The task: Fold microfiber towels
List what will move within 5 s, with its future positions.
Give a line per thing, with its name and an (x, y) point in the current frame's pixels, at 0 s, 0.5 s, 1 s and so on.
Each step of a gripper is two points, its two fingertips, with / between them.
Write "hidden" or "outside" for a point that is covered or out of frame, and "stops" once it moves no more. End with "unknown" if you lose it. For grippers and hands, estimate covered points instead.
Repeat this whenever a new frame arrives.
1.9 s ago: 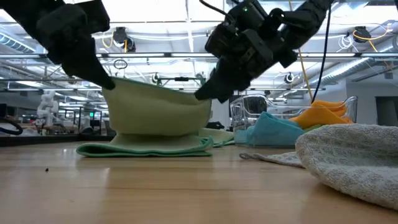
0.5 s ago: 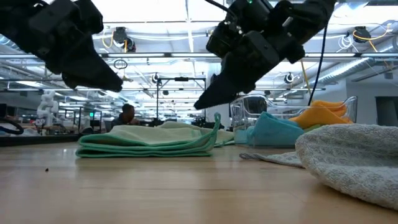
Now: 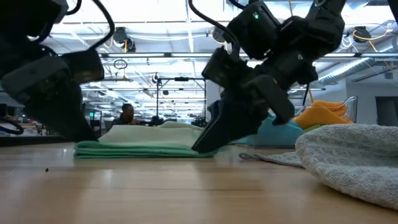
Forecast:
light green microfiber towel: (147, 142) (120, 148) (118, 147) (123, 145) (127, 142) (134, 126) (136, 126) (138, 123) (136, 123) (134, 123) (132, 123)
robot's left gripper: (98, 150)/(98, 149) (74, 114)/(68, 106) (94, 93)/(78, 87) (54, 145)/(9, 166) (48, 152)/(46, 153) (87, 93)/(86, 92) (88, 94)/(87, 94) (94, 90)/(94, 90) (95, 76)/(79, 80) (111, 98)/(107, 106) (90, 99)/(90, 100)
robot's right gripper: (197, 151)/(196, 151) (202, 98)/(197, 102) (205, 108)/(198, 111) (195, 100)/(191, 104) (189, 94)/(186, 98) (138, 100)/(146, 99) (116, 110)/(125, 105) (121, 109)/(122, 109) (119, 110)/(120, 111) (122, 113)/(122, 114) (165, 109)/(164, 109)

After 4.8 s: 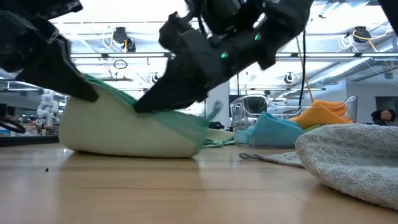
light green microfiber towel: (133, 123) (129, 124) (126, 124) (122, 124) (110, 118) (111, 128) (113, 136) (112, 140) (113, 143) stops
robot's left gripper: (99, 98)/(99, 98) (86, 98)/(86, 98) (87, 97)/(87, 97) (86, 98)/(86, 98) (55, 104)/(55, 104) (68, 101)/(67, 102) (87, 120)/(87, 121) (101, 80)/(103, 78) (93, 126)/(93, 127) (97, 105)/(96, 105) (121, 91)/(108, 97)
robot's right gripper: (134, 110)/(136, 113) (198, 124)/(189, 119) (175, 160)/(172, 136) (168, 158)/(168, 146) (178, 107)/(177, 108) (173, 114)/(173, 114) (174, 122)/(176, 124) (164, 71)/(164, 77) (147, 143)/(147, 143) (143, 119)/(144, 119) (185, 108)/(185, 107)

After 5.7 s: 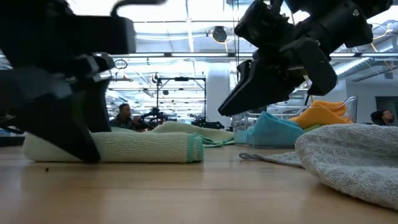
light green microfiber towel: (113, 143) (137, 134) (158, 124) (172, 118) (204, 113) (266, 76) (286, 62) (279, 76) (273, 95) (272, 107) (269, 108)
robot's left gripper: (109, 143)/(96, 163) (121, 136)/(120, 138) (147, 115)/(147, 115) (158, 103)/(158, 102) (157, 96)/(158, 96) (149, 64)/(151, 69) (188, 48)/(194, 50) (226, 41)/(234, 44) (205, 77)/(212, 79) (207, 76)/(215, 76) (208, 75)/(217, 74)
robot's right gripper: (222, 113)/(221, 112) (211, 81)/(208, 81) (162, 104)/(170, 96) (167, 119)/(170, 114) (207, 113)/(206, 111) (263, 58)/(263, 57) (283, 61)/(283, 60) (270, 65)/(271, 65) (269, 91)/(269, 90) (264, 102)/(265, 100) (259, 107)/(263, 102)

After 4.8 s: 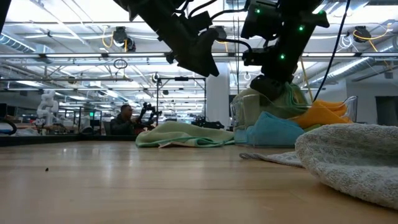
light green microfiber towel: (271, 108) (268, 109) (267, 111) (267, 111) (266, 115) (266, 116) (266, 117) (267, 117) (268, 118) (266, 122) (266, 122)
robot's left gripper: (208, 75)/(217, 74) (209, 75)/(217, 74) (210, 74)/(219, 73) (212, 72)/(220, 71) (212, 72)/(220, 70) (211, 73)/(219, 72) (203, 75)/(211, 75) (191, 80)/(200, 82) (187, 79)/(196, 81) (185, 82)/(195, 84) (176, 86)/(184, 90)
robot's right gripper: (263, 104)/(265, 102) (255, 102)/(260, 98) (251, 97)/(254, 99) (263, 85)/(263, 86) (256, 122)/(256, 122) (255, 100)/(255, 100) (245, 117)/(245, 117) (246, 123)/(246, 123) (276, 102)/(276, 102) (273, 126)/(273, 126) (279, 104)/(279, 104)

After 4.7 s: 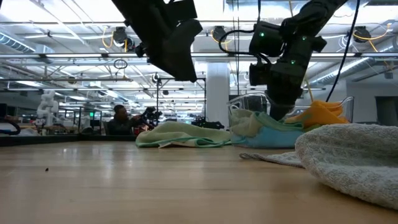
light green towel with white tag: (185, 135) (185, 135) (185, 135) (176, 129) (164, 121) (132, 110) (104, 106) (84, 103) (82, 103) (85, 102) (127, 89)
robot's left gripper: (184, 80)/(194, 81) (170, 101)/(176, 107) (152, 142)/(154, 150) (146, 147)/(146, 147) (130, 91)/(130, 91) (81, 50)/(80, 49) (38, 34)/(37, 33) (18, 12)/(17, 11) (19, 16)/(18, 15) (20, 16)/(20, 15) (67, 4)/(66, 3)
robot's right gripper: (271, 126)/(271, 126) (281, 89)/(281, 89) (275, 90)/(275, 90) (270, 85)/(270, 85) (248, 67)/(247, 68) (223, 75)/(224, 77) (222, 113)/(216, 107) (217, 116)/(210, 107) (210, 135)/(203, 123) (201, 126)/(201, 126) (204, 49)/(204, 49)

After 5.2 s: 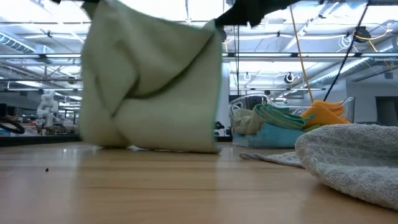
light green towel with white tag: (151, 82) (152, 75) (137, 69) (136, 81) (129, 77) (124, 79) (127, 96) (127, 123) (127, 135) (130, 147) (131, 151)
robot's left gripper: (99, 1)/(99, 1) outside outside outside outside outside outside (14, 87)/(14, 87) (18, 96)/(17, 95) (25, 99)/(21, 98) (41, 92)/(34, 85)
robot's right gripper: (213, 24)/(213, 24) outside outside (241, 18)/(241, 18) (212, 15)/(212, 15) (248, 16)/(248, 16) (258, 73)/(258, 73) (233, 104)/(233, 104) (226, 103)/(226, 103) (220, 108)/(219, 106) (227, 92)/(222, 91)

